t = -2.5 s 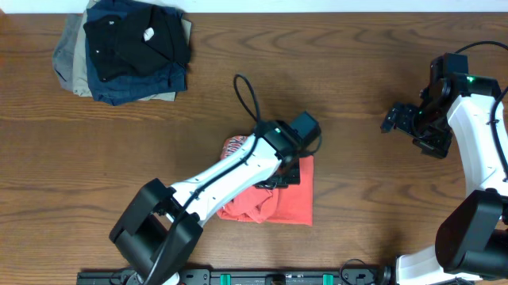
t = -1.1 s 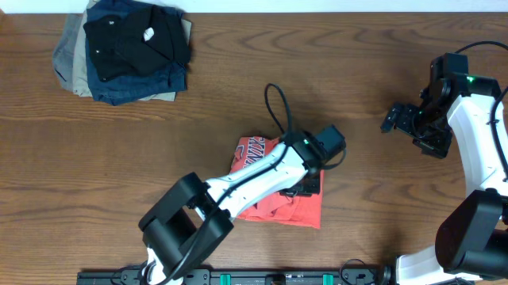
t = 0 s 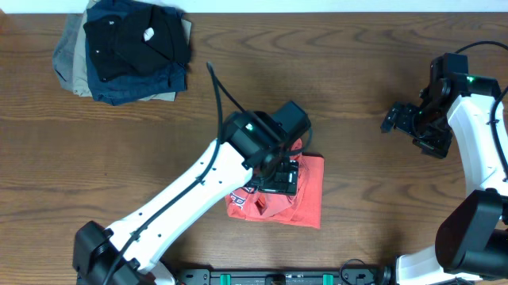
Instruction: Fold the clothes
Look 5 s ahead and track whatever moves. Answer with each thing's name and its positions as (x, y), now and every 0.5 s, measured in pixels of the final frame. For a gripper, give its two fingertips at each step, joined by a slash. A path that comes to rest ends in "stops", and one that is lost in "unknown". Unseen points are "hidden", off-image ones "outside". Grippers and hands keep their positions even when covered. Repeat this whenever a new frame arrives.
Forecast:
robot's left gripper: (246, 183)/(286, 188) (268, 196)/(287, 200) (288, 210)/(295, 212) (292, 213)/(300, 215) (323, 225)/(325, 226) (314, 230)/(332, 239) (281, 169)/(307, 173) (283, 158)/(306, 160) (297, 152)/(306, 153) (310, 152)/(311, 152) (289, 158)/(308, 160)

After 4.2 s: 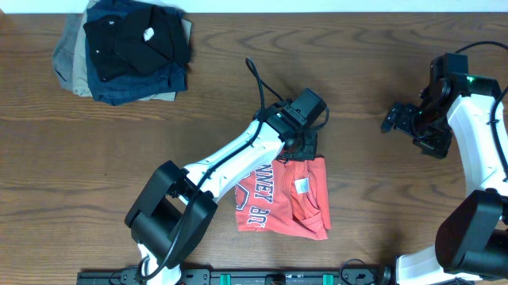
robot's left gripper: (303, 151)/(304, 151) (308, 154)/(312, 155) (286, 157)/(305, 159) (296, 156)/(314, 158) (295, 163)/(308, 164) (302, 157)/(304, 157) (304, 158)/(309, 159) (298, 157)/(312, 159) (294, 153)/(306, 155) stops

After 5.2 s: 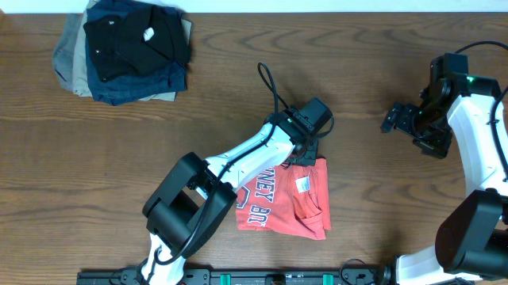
red printed T-shirt: (282, 191) (282, 191) (283, 191) (290, 192) (302, 196) stops
robot's left gripper: (298, 155)/(304, 156) (300, 155)/(301, 155) (311, 153)/(312, 153) (327, 158)/(329, 159) (361, 191)/(366, 193) (342, 198)/(373, 212) (310, 207)/(341, 223) (314, 203)/(341, 219) (327, 213)/(343, 223) (335, 218)/(336, 219) (330, 220)/(331, 220)

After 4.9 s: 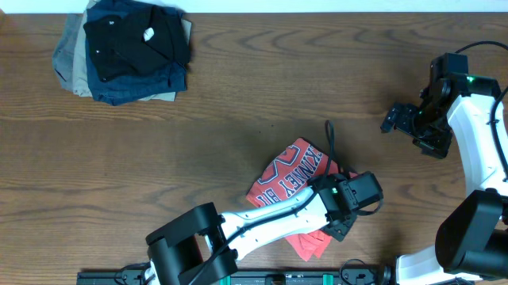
robot's left gripper: (333, 223)/(334, 223) (330, 198)/(331, 198) (343, 226)/(343, 226) (339, 233)/(339, 234) (319, 202)/(335, 211) (315, 223)/(330, 234) (318, 227)/(331, 234) (316, 228)/(327, 233) (317, 230)/(322, 232) (320, 232)/(321, 232) (318, 236)/(320, 236)

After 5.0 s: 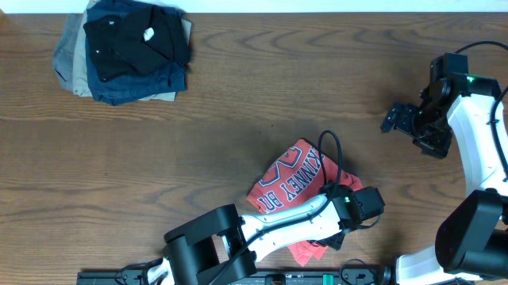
red printed T-shirt: (306, 198) (307, 199) (307, 201) (308, 204) (308, 205) (308, 205) (308, 205) (311, 207) stops
robot's left gripper: (318, 236)/(320, 236) (321, 243)/(324, 244) (323, 246)/(325, 247) (320, 251)/(335, 264) (316, 229)/(334, 242) (320, 198)/(325, 201) (334, 227)/(337, 230) (342, 224)/(347, 227) (269, 162)/(305, 171) (253, 147)/(281, 153) (269, 169)/(292, 176)

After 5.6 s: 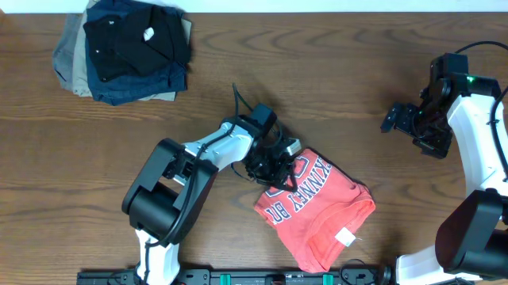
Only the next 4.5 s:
red printed T-shirt: (315, 209) (282, 159) (249, 108) (219, 64) (199, 45) (184, 31) (181, 27) (170, 26) (153, 26) (141, 33)
robot's left gripper: (289, 187)/(298, 190) (270, 161)/(271, 162) (207, 98)/(208, 98) (191, 49)/(193, 49) (173, 22)/(175, 22) (147, 17)/(149, 16) (145, 8)/(147, 7) outside (96, 18)/(102, 14) (65, 54)/(95, 31)

